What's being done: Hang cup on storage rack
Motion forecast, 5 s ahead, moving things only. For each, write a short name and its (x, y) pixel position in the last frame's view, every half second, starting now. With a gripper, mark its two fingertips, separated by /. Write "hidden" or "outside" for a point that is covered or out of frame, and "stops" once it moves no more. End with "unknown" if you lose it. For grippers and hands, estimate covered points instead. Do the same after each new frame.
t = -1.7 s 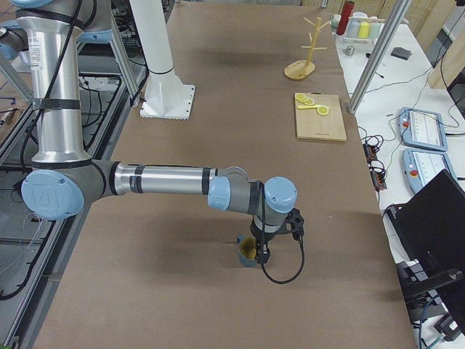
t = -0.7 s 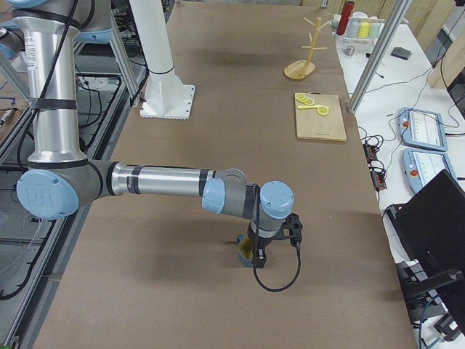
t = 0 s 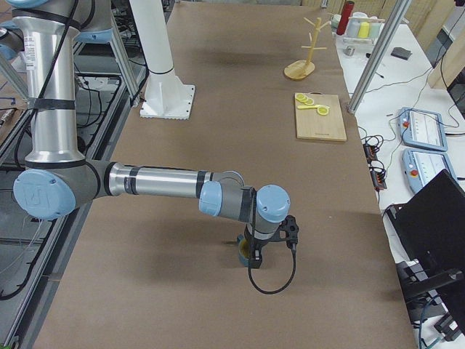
blue cup with yellow interior: (248, 252) (248, 252) (248, 252) (248, 252) (253, 236) (263, 210) (268, 180) (258, 141) (249, 101) (247, 99) (245, 98)
robot's right gripper: (251, 235)/(251, 262) (252, 246)/(253, 273) (253, 249)/(254, 274) (253, 253)/(253, 270) (260, 255)/(260, 256) (274, 227)/(274, 229) (274, 183)/(274, 184) (265, 135)/(265, 136) (251, 105)/(252, 105) (246, 96)/(247, 97) (245, 98)/(245, 99)

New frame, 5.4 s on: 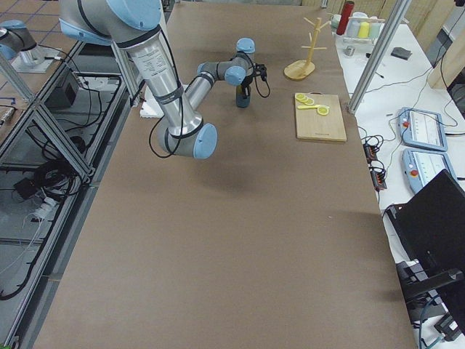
robot's left gripper: outside outside/(254, 1) (263, 8)/(257, 10) (268, 23)/(259, 24) (264, 41)/(252, 42) (250, 67)/(237, 68) (237, 82)/(224, 85) (240, 85)/(227, 89) (240, 88)/(228, 92) (241, 89)/(230, 92) (242, 88)/(233, 92)
robot's right gripper: (245, 98)/(245, 99) (244, 89)/(247, 98) (254, 85)/(256, 99) (263, 104)/(266, 120) (266, 130)/(269, 147) (270, 148)/(274, 165) (274, 158)/(279, 176) (274, 159)/(278, 178) (272, 163)/(277, 182) stops

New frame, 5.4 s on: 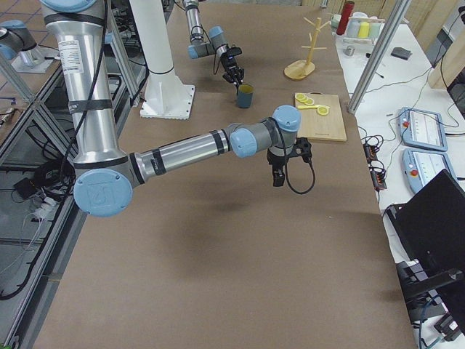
blue cup with yellow interior: (245, 96) (253, 85) (262, 74) (273, 63) (289, 53) (304, 43) (315, 36) (322, 31) stops
robot's left gripper: (241, 90)/(237, 91) (240, 86)/(238, 87) (251, 72)/(249, 72) (267, 58)/(267, 56) (284, 44)/(285, 42) (295, 39)/(297, 36) (305, 35)/(307, 32) (311, 30)/(313, 27) (314, 29)/(316, 26) (313, 31)/(316, 28) (311, 33)/(313, 30)
robot's right gripper: (272, 165)/(276, 185) (273, 165)/(276, 185) (274, 166)/(278, 187) (276, 173)/(280, 195) (276, 181)/(280, 203) stops

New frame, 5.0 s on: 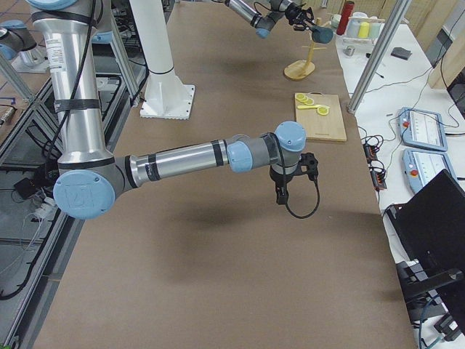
robot's left gripper: (311, 33)/(313, 30) (307, 34)/(310, 31) (304, 36)/(310, 28) (292, 34)/(303, 20) (282, 24)/(287, 12) (283, 12)/(282, 8) outside outside outside outside/(268, 1) outside/(263, 5)
robot's right gripper: (276, 179)/(279, 201) (276, 179)/(280, 201) (276, 178)/(280, 200) (277, 177)/(281, 199) (278, 178)/(282, 200) (280, 178)/(284, 200) (283, 181)/(287, 203) (281, 187)/(286, 209) (279, 193)/(283, 216) (278, 203)/(281, 227) (275, 210)/(278, 235)

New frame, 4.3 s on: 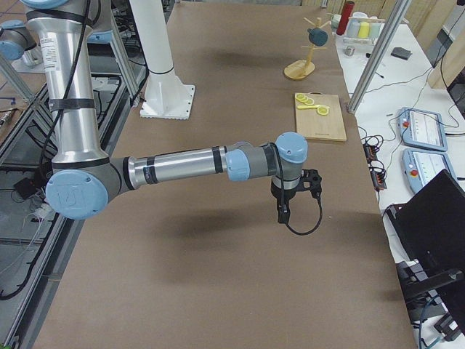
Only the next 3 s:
robot's left gripper: outside outside/(265, 4) outside/(262, 5) stops
robot's right gripper: (278, 198)/(281, 222) (277, 208)/(280, 233) (273, 212)/(276, 237) (271, 215)/(272, 240) (268, 216)/(269, 242) (271, 213)/(272, 238) (272, 210)/(273, 235)

